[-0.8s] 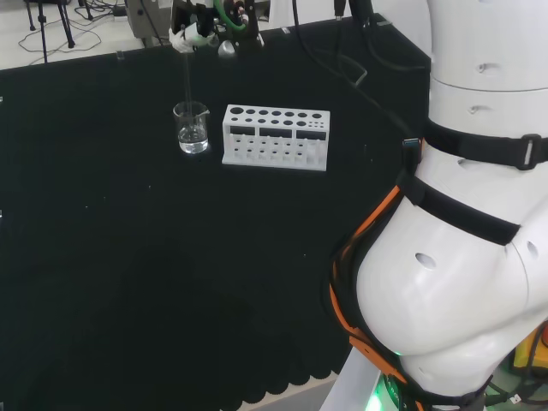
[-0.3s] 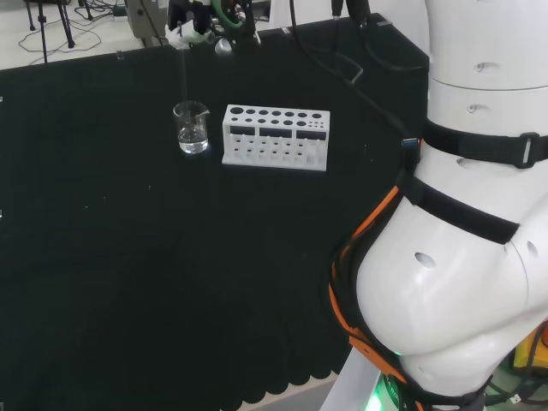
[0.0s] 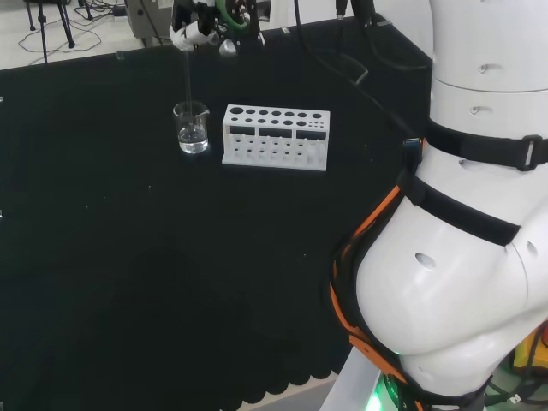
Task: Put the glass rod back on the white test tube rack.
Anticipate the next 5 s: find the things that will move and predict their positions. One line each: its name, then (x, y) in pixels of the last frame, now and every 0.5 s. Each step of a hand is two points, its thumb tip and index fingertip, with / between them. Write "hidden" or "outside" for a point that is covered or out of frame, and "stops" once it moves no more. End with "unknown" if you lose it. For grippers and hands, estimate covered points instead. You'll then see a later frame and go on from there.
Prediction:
glass rod: (188, 84) (195, 65) (209, 51) (228, 48) (247, 45) (269, 51) (286, 57) (287, 58) (281, 68) (273, 66) (269, 68)
robot hand with white fingertips: (183, 44)/(176, 37) (190, 24)/(184, 17) (203, 10)/(198, 4) (224, 7)/(219, 2) (245, 3)/(240, 0) (266, 8)/(262, 3) (279, 13)/(275, 7) (280, 15)/(276, 8) (276, 26)/(271, 18) (267, 25)/(262, 17) (261, 26)/(257, 18)

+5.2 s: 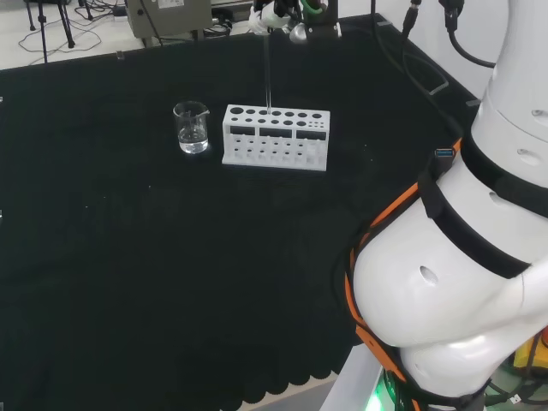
glass rod: (267, 70) (273, 76) (273, 77) (273, 81) (274, 86) (273, 91) (273, 97) (276, 105) (276, 104) stops
robot hand with white fingertips: (259, 27)/(255, 20) (265, 35)/(261, 27) (267, 36)/(262, 29) (267, 40)/(263, 32) (267, 46)/(264, 38) (266, 51)/(263, 43) (268, 57)/(264, 48) (274, 67)/(270, 59) (275, 66)/(271, 57) (280, 60)/(277, 52) (278, 58)/(273, 38)

